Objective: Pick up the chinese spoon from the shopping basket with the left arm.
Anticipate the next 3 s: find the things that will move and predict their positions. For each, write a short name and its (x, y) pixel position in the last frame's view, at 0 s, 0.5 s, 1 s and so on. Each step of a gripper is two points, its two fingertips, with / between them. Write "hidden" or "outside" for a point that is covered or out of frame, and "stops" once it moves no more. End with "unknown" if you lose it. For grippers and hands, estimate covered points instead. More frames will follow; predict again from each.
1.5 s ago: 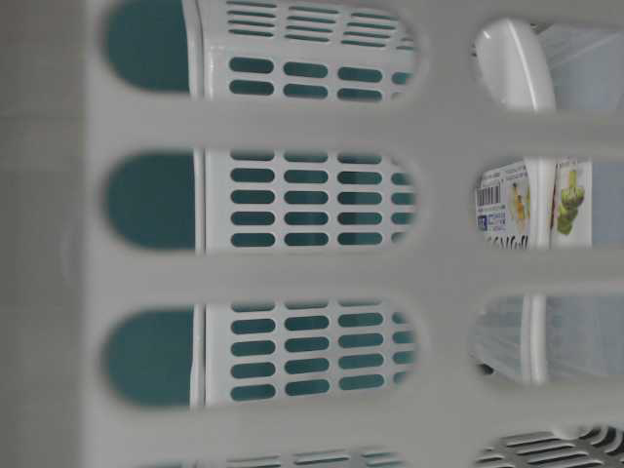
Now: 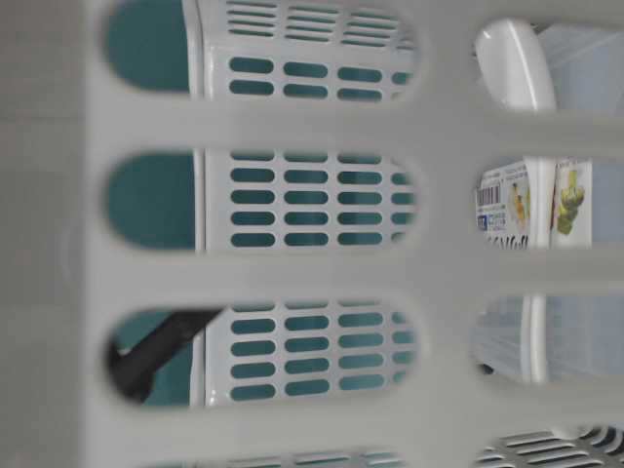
white chinese spoon: (528, 190) (528, 190) (525, 194) (519, 200) hidden hidden hidden
black and white gripper: (255, 287)/(219, 283) (476, 227)/(431, 274) (585, 230)/(545, 264) (552, 244)/(536, 263) outside outside outside

